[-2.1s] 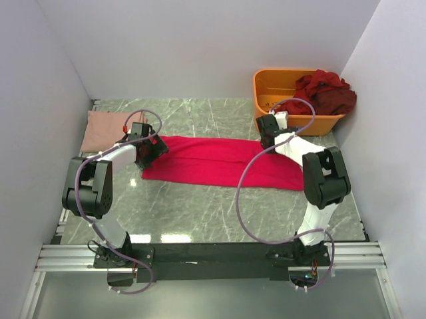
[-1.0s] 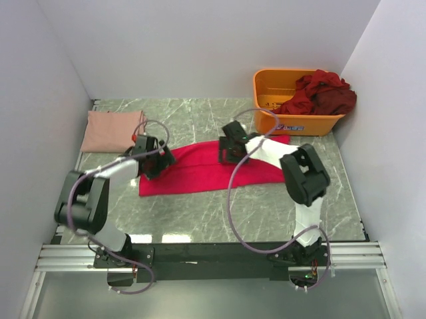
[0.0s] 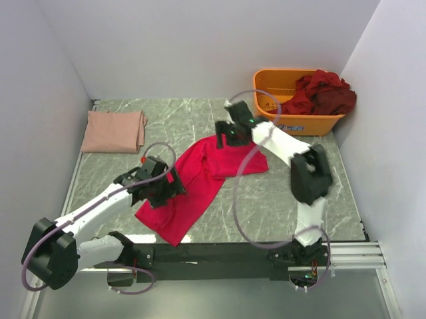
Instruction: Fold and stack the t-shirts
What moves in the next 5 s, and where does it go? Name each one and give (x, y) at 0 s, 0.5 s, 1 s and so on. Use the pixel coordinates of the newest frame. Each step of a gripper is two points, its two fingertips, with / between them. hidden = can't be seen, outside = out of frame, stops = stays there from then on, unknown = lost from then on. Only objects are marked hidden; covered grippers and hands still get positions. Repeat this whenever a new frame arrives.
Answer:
bright red t-shirt: (198, 180) (199, 180) (201, 177) (200, 175) (200, 175) (200, 175) (200, 175) (200, 175) (201, 166) (202, 152) (202, 150)
robot's left gripper: (167, 203)/(187, 193) (166, 203)/(187, 197) (178, 213)/(198, 207) (189, 215)/(209, 211) (155, 233)/(176, 221) (158, 239)/(162, 236) (163, 235)/(163, 235) (163, 234)/(163, 234) (171, 207)/(171, 207) (180, 155)/(180, 155) (184, 145)/(184, 145)
robot's right gripper: (218, 148)/(234, 146) (224, 162)/(241, 162) (206, 136)/(221, 135) (195, 116)/(207, 119) (200, 127)/(215, 123) (214, 181)/(230, 175) (207, 241)/(220, 227) (211, 244)/(219, 236) (216, 222)/(216, 222) (216, 175)/(216, 175) (220, 161)/(220, 161)

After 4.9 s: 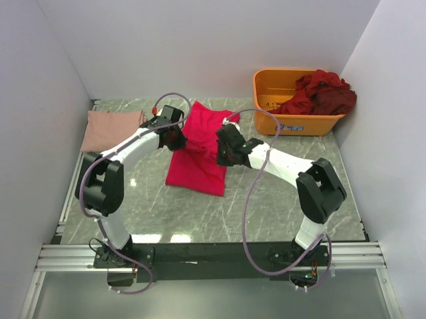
bright red t-shirt: (202, 150) (202, 149) (202, 149) (202, 152) (197, 168) (198, 160) (196, 153) (203, 150) (203, 150) (205, 150) (193, 148)
robot's left gripper: (184, 146)/(184, 146) (175, 148)/(193, 138) (160, 189)/(177, 178) (169, 178)/(169, 178) (159, 195)/(159, 195) (157, 157)/(157, 157) (177, 122)/(177, 122) (179, 121)/(197, 113) (173, 134)/(190, 131) (185, 139)/(193, 139) (179, 138)/(179, 138)
robot's right gripper: (219, 163)/(219, 163) (215, 160)/(228, 161) (214, 192)/(225, 190) (217, 191)/(219, 190) (212, 210)/(212, 210) (213, 186)/(213, 186) (221, 160)/(221, 160) (224, 146)/(237, 151) (231, 164)/(246, 166) (235, 163)/(249, 164) (247, 160)/(263, 161)

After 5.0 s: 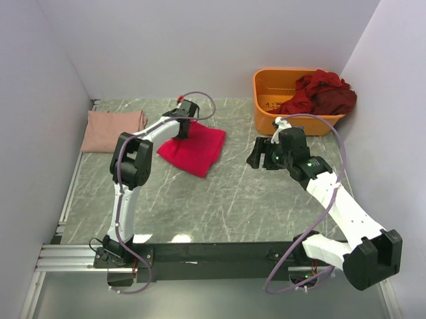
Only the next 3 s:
bright red t-shirt: (192, 148) (149, 131) (133, 127) (119, 130) (114, 131) stops
robot's left gripper: (176, 137)/(176, 137) (131, 113)/(131, 113) (120, 100)/(121, 100) (101, 100)/(102, 100) (91, 109)/(112, 99) (161, 166)/(181, 156) (161, 164)/(181, 153)
robot's right gripper: (248, 160)/(264, 160) (251, 160)/(268, 160) (252, 160)/(269, 160) (251, 161)/(268, 162) (256, 157)/(274, 159) (265, 174)/(281, 179) (267, 175)/(283, 182)

